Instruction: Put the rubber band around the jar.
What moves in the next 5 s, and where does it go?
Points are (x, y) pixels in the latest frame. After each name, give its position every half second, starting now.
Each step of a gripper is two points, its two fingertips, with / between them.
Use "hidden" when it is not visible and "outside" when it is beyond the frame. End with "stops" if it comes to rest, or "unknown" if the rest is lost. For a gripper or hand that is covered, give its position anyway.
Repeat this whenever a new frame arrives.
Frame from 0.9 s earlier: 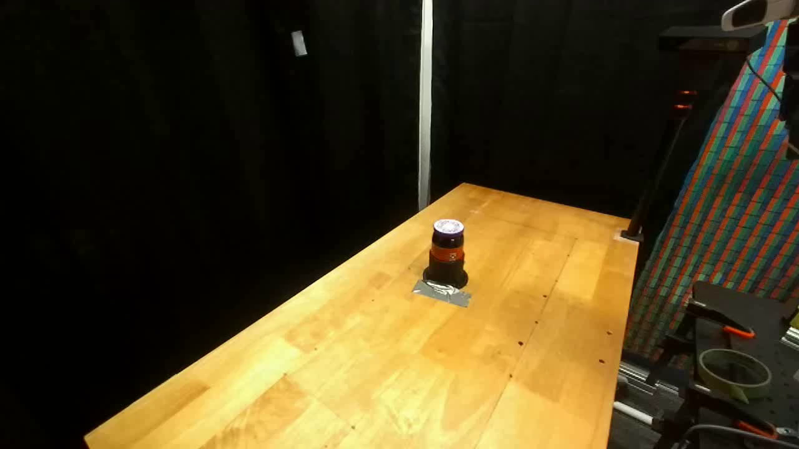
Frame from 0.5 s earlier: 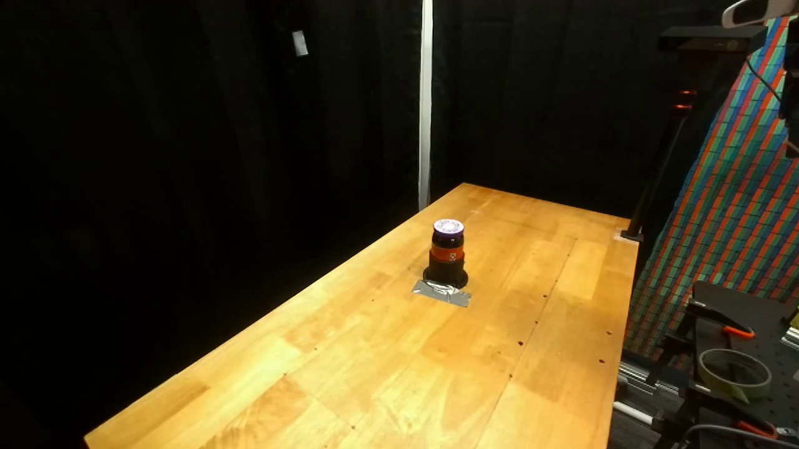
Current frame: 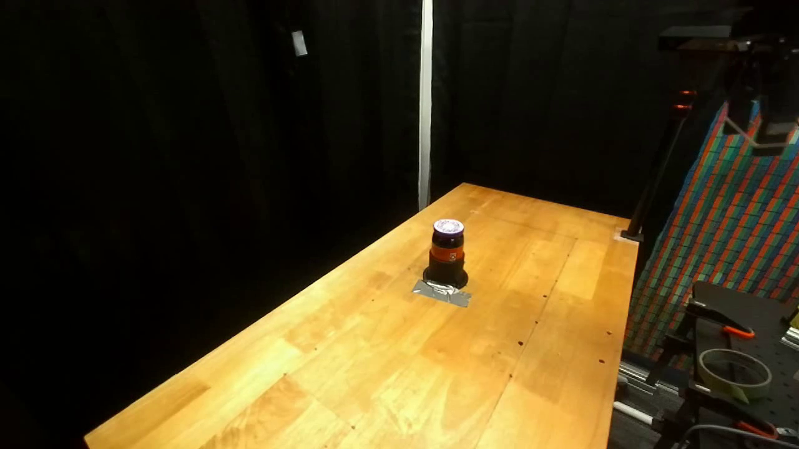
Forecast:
thin rubber band: (750, 136) (580, 137) (521, 163) (472, 190) (429, 214) (435, 219) (442, 224) (448, 229) (452, 234) (456, 239) (459, 240)
gripper: (730, 131)/(759, 153) (577, 128)/(575, 151) (472, 155)/(455, 175) (436, 188)/(416, 208) (440, 208)/(421, 227) (446, 219)/(427, 238) (452, 223)/(433, 242) (463, 225)/(444, 241) (478, 233)/(460, 249) (479, 247)/(466, 259) (479, 253)/(475, 256)

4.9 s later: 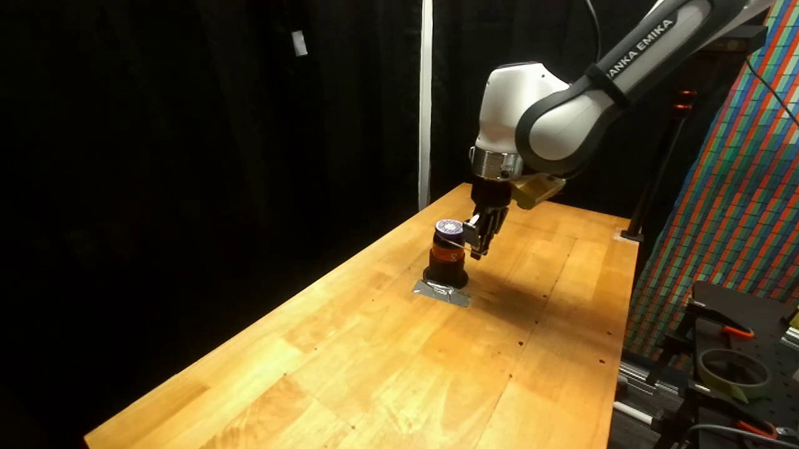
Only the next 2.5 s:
thin rubber band: (459, 243) (457, 233) stops
gripper: (482, 253)/(475, 258) (474, 245)/(472, 245) (470, 211)/(467, 212) (474, 230)/(471, 231) stops

